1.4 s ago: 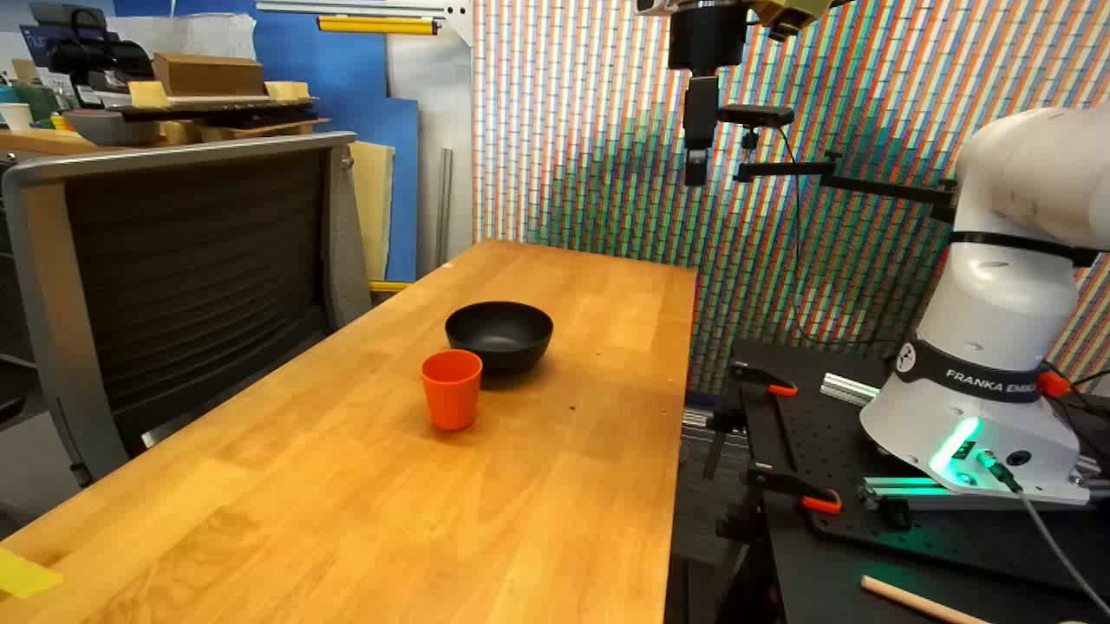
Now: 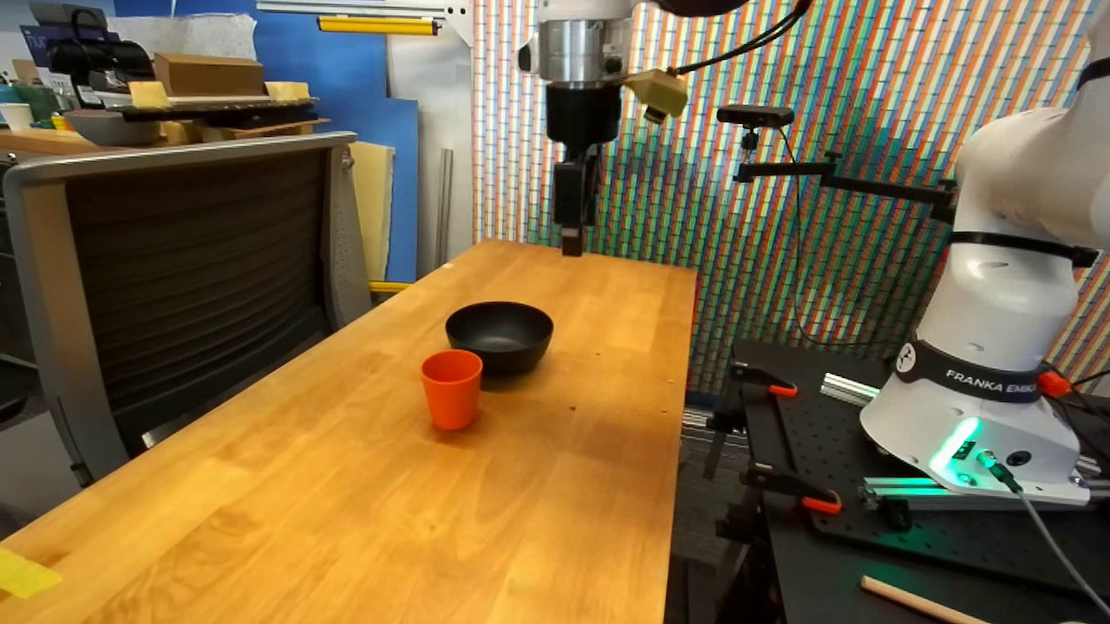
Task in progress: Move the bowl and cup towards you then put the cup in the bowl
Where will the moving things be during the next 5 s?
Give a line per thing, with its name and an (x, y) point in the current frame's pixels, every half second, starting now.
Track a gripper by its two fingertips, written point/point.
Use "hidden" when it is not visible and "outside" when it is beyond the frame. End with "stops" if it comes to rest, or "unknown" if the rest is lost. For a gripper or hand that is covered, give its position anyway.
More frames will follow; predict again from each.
orange cup: (451, 388) (447, 387) (442, 386) (439, 387) (440, 393) (444, 379) (466, 356) (494, 361) (518, 383) (520, 377) (513, 353)
black bowl: (499, 336) (498, 336) (497, 336) (495, 340) (489, 355) (494, 349) (510, 331) (533, 335) (549, 349) stops
gripper: (585, 224)/(572, 253) (491, 271)/(472, 313) (462, 318)/(439, 360) (470, 353)/(457, 370) (462, 376)/(458, 379) (458, 354)/(455, 357) (463, 303)/(459, 306) (518, 341)/(516, 344) (531, 357)/(527, 364) (528, 353)/(523, 362) (518, 340)/(516, 343)

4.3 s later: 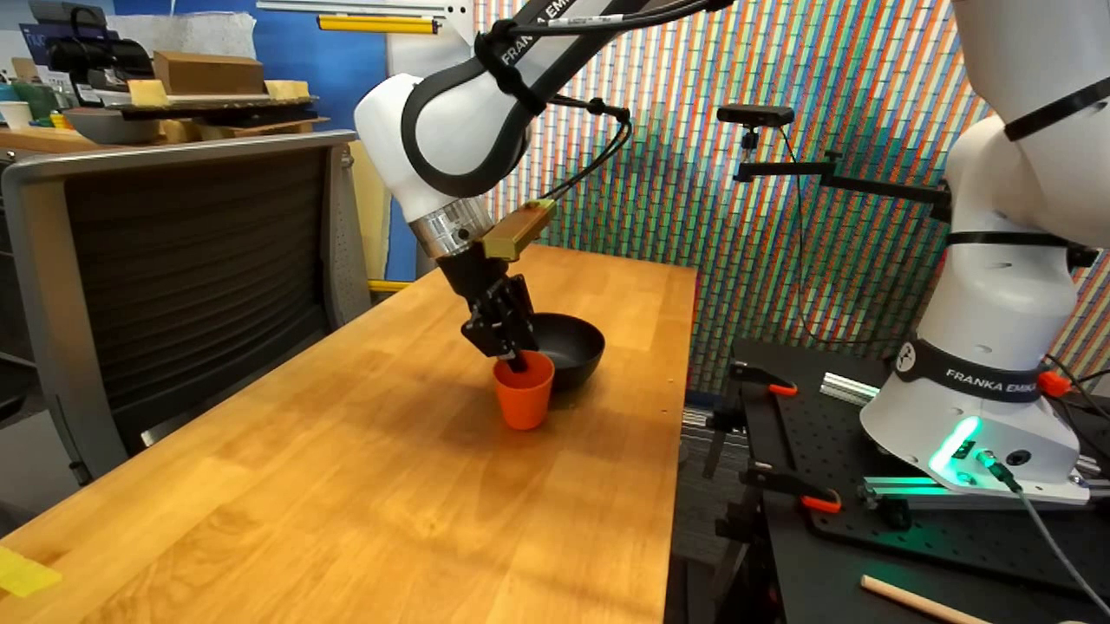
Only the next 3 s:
orange cup: (524, 388) (517, 364) (509, 341) (525, 328) (555, 322) (553, 334) (552, 345)
gripper: (533, 350)/(522, 368) (521, 348)/(520, 350) (515, 321)/(514, 324) (546, 271)/(543, 273) (570, 294)/(568, 296) (558, 307)/(546, 317) (562, 257)/(534, 281)

